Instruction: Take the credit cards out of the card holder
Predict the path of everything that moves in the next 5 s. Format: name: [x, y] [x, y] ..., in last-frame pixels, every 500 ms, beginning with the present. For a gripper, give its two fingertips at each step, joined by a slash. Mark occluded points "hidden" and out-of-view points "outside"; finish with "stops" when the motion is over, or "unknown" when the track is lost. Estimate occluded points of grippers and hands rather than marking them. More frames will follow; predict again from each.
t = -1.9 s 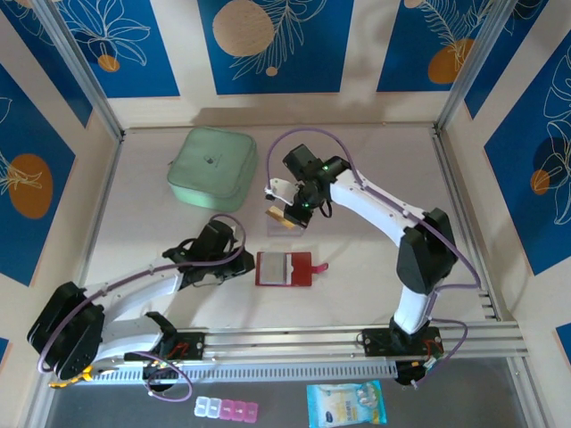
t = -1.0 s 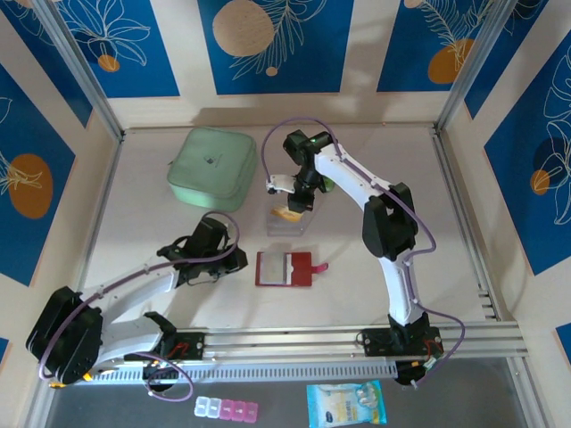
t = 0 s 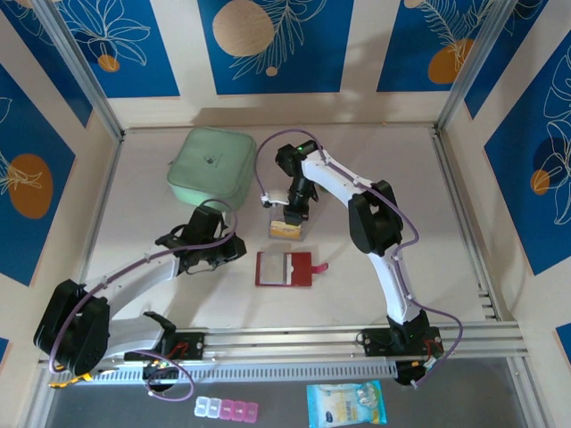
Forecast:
robot's left gripper: [242, 251]/[244, 250] [240, 252]/[243, 251] [247, 254]/[249, 253] [253, 265]/[255, 264] [256, 269]/[257, 269] [256, 271]/[256, 271] [256, 272]/[256, 272] [255, 273]/[255, 273] [255, 273]/[255, 273] [259, 268]/[262, 266] [271, 267]/[275, 265]
robot's right gripper: [292, 227]/[292, 226] [294, 220]/[295, 215] [298, 216]/[301, 212] [287, 248]/[291, 247] [284, 261]/[291, 262] [279, 265]/[287, 267] [273, 264]/[281, 266] [277, 266]/[284, 267] [280, 267]/[288, 268] stops

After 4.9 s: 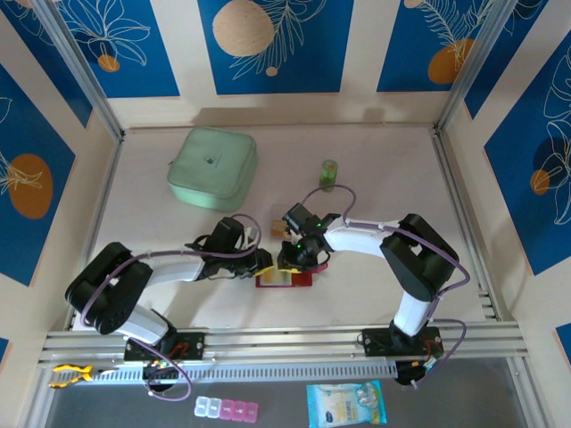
robot's left gripper: [269, 267]/[274, 265] [274, 265]/[278, 263] [286, 259]/[290, 257] [295, 262]/[304, 258] [290, 264]/[301, 261] [267, 266]/[276, 262] [260, 266]/[268, 261] [265, 260]/[268, 258] [263, 265]/[265, 264] stops
robot's right gripper: [283, 268]/[289, 269] [286, 268]/[293, 269] [301, 256]/[307, 258] [316, 254]/[322, 256] [311, 255]/[318, 257] [292, 257]/[298, 259] [282, 258]/[288, 260] [278, 261]/[283, 263] [279, 264]/[284, 265] stops

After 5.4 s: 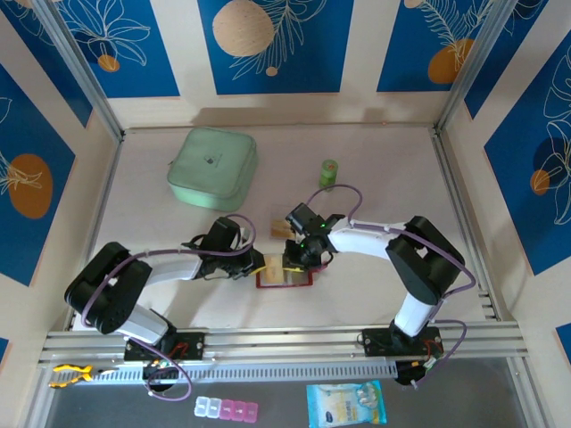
robot's right gripper: [288, 266]/[292, 267] [283, 265]/[288, 266] [280, 268]/[285, 269] [282, 269]/[287, 270] [281, 266]/[285, 267] [280, 268]/[284, 269] [275, 269]/[279, 270] [276, 268]/[283, 269] [279, 268]/[285, 269] [281, 265]/[288, 266] [287, 267]/[294, 268]

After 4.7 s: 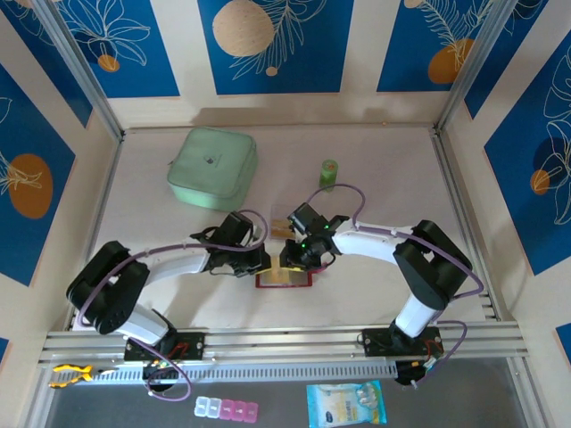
gold credit card: [279, 269] [279, 269] [279, 269] [279, 268] [296, 268] [293, 248] [289, 225] [286, 219] [289, 225] stops
robot's left gripper: [270, 267]/[270, 267] [269, 272]/[269, 272] [269, 272]/[269, 272] [269, 272]/[269, 272] [268, 272]/[270, 271] [266, 263]/[268, 262] [259, 262]/[261, 261] [253, 259]/[255, 258] stops
robot's right gripper: [284, 265]/[291, 266] [286, 268]/[293, 269] [282, 268]/[288, 270] [286, 267]/[288, 268] [299, 266]/[300, 266] [305, 248]/[306, 248] [300, 222]/[300, 222] [290, 213]/[290, 213] [294, 222]/[294, 222] [294, 218]/[294, 218] [293, 216]/[293, 216]

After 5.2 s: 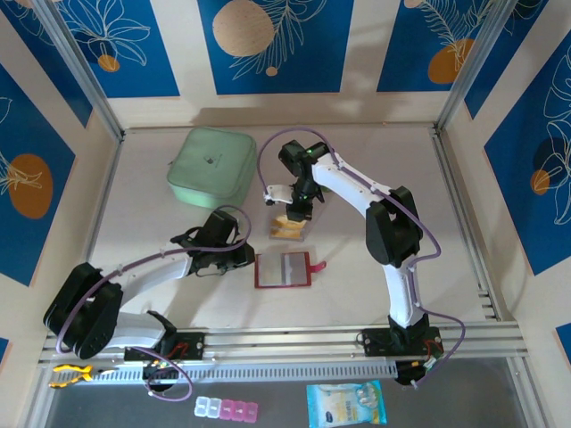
robot's left gripper: [250, 259]/[252, 258] [250, 259]/[253, 258] [252, 258]/[255, 257] [256, 263]/[258, 263] [256, 270]/[257, 270] [256, 271]/[257, 271] [256, 271]/[257, 271] [256, 268]/[256, 268] [266, 263]/[271, 262] [272, 267]/[277, 266] [268, 271]/[274, 269]
robot's right gripper: [295, 220]/[295, 219] [296, 224]/[297, 221] [291, 218]/[292, 215] [278, 240]/[280, 238] [276, 259]/[279, 259] [272, 265]/[278, 266] [277, 268]/[283, 268] [281, 268]/[286, 269] stops

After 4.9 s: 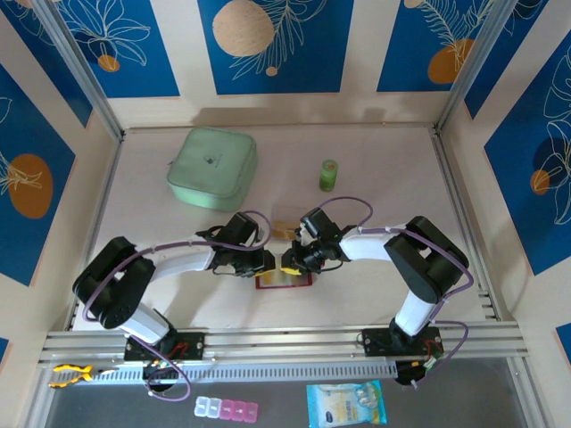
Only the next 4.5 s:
robot's left gripper: [267, 271]/[274, 269] [275, 267]/[278, 266] [285, 263]/[289, 261] [294, 265]/[302, 262] [295, 264]/[305, 260] [279, 261]/[288, 258] [261, 271]/[266, 269] stops
robot's right gripper: [283, 267]/[287, 269] [285, 264]/[290, 266] [304, 258]/[310, 260] [312, 260]/[318, 263] [313, 260]/[319, 263] [297, 259]/[302, 261] [281, 259]/[286, 260] [279, 263]/[284, 264] stops

